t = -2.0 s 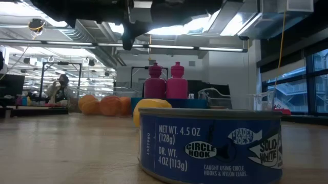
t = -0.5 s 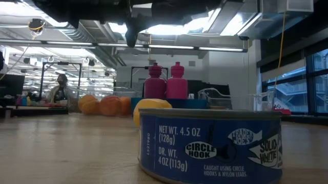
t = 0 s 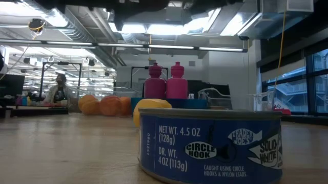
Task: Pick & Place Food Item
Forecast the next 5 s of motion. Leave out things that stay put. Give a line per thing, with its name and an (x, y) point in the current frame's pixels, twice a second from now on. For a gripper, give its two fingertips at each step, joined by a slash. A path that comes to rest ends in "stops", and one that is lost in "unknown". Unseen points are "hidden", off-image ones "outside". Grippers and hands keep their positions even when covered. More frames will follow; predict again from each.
dark round fruit: (153, 1) hidden (109, 8) (105, 19) (95, 39) (104, 41) (111, 66) (111, 81) (108, 93) (105, 96) (104, 101)
robot's left gripper: (152, 8)/outside outside (108, 15)/(106, 5) (102, 25)/(104, 18) (91, 45)/(98, 41) (98, 41)/(105, 40) (106, 64)/(112, 63) (105, 78)/(112, 79) (102, 90)/(109, 91) (97, 94)/(104, 95) (97, 95)/(107, 96)
robot's right gripper: (189, 12)/(194, 6) (212, 18)/(217, 20) (220, 19)/(223, 31) (232, 5)/(226, 26) outside/(228, 23) outside/(228, 22) outside/(228, 22) (239, 2)/(228, 24) (239, 2)/(228, 24) stops

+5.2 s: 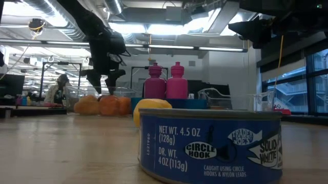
robot's left gripper: (98, 92)/(109, 94) (103, 78)/(113, 78) (128, 35)/(134, 29) (132, 26)/(134, 14) (127, 33)/(125, 17) (137, 8)/outside outside (96, 10)/outside (91, 22)/(83, 9) (98, 39)/(88, 24) (122, 50)/(115, 38)
robot's right gripper: (239, 5)/(228, 26) (239, 7)/(228, 27) (237, 9)/(228, 28) (237, 9)/(228, 29) (232, 14)/(225, 33) (232, 13)/(225, 33) (231, 15)/(225, 35) (229, 17)/(224, 37) (229, 20)/(224, 40) (225, 24)/(223, 42) (226, 22)/(222, 42)

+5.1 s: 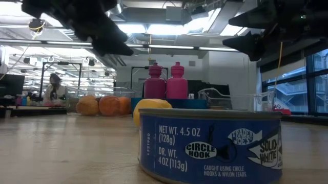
yellow lemon: (153, 114) (153, 114) (153, 114) (158, 114) (153, 114) (155, 114) (158, 114) (167, 114) (180, 113) (182, 113) (177, 92)
robot's left gripper: (129, 53)/(123, 40) (157, 68)/(160, 52) (154, 85)/(167, 74) (162, 99)/(181, 91) (158, 101)/(179, 92) (153, 86)/(173, 79) (147, 87)/(169, 78) (149, 116)/(175, 109) (161, 121)/(186, 115) (168, 118)/(182, 115) (170, 117)/(180, 115)
robot's right gripper: (227, 23)/(222, 43) (234, 30)/(224, 49) (242, 42)/(228, 59) (253, 37)/(234, 57) (262, 36)/(239, 56) (262, 38)/(239, 58) (262, 38)/(239, 58) (263, 41)/(240, 60) (263, 43)/(240, 62) stops

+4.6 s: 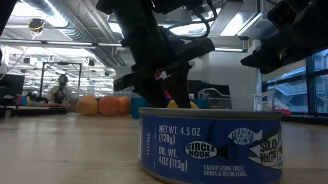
yellow lemon: (182, 112) (175, 87) (168, 61) (160, 35) (184, 20) (199, 8) hidden hidden hidden (87, 2) (93, 15)
robot's left gripper: (169, 117)/(181, 115) (172, 113)/(181, 111) (174, 56)/(181, 53) (152, 38)/(158, 36) (184, 26)/(189, 21) (194, 16)/(199, 12) outside outside (107, 5)/outside (92, 2)/outside (86, 22)/(88, 19)
robot's right gripper: (263, 45)/(241, 63) (264, 45)/(241, 63) (263, 45)/(241, 63) (261, 46)/(240, 63) (259, 41)/(239, 60) (262, 40)/(240, 60) (265, 39)/(241, 60) (258, 34)/(237, 56) (250, 31)/(232, 53) (242, 35)/(228, 55) (237, 33)/(225, 53)

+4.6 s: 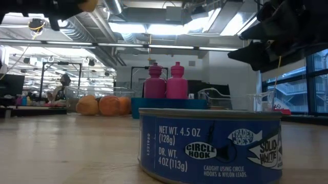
yellow lemon: (87, 2) (94, 18) (102, 34) (109, 51) (115, 69) (115, 86) (114, 92) stops
robot's left gripper: (90, 8)/(91, 3) (85, 23)/(88, 20) (94, 29)/(97, 28) (104, 53)/(108, 52) (108, 74)/(112, 73) (109, 86)/(114, 86) (107, 91)/(112, 91) (106, 89)/(114, 90) (107, 78)/(116, 77) (129, 51)/(135, 46) (138, 27)/(137, 15)
robot's right gripper: (240, 36)/(227, 56) (237, 31)/(225, 51) (234, 29)/(223, 48) (234, 29)/(223, 48) (234, 30)/(223, 48) (234, 30)/(223, 49) (234, 31)/(223, 49) (234, 33)/(223, 50) (234, 33)/(223, 50) (233, 34)/(223, 51) (226, 38)/(222, 54)

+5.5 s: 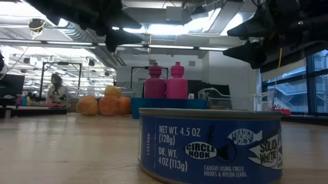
robot's left gripper: (141, 41)/(140, 31) (148, 13)/outside outside outside (90, 12)/outside (92, 8)/outside (93, 5)/outside (92, 11)/outside (91, 17)/outside stops
robot's right gripper: (226, 34)/(222, 53) (225, 31)/(222, 51) (225, 30)/(222, 51) (226, 30)/(222, 50) (221, 9)/(215, 32) (194, 18)/(187, 48) (182, 44)/(172, 84) (187, 95)/(179, 113) (190, 107)/(184, 118) (203, 111)/(192, 123) (207, 115)/(197, 125)

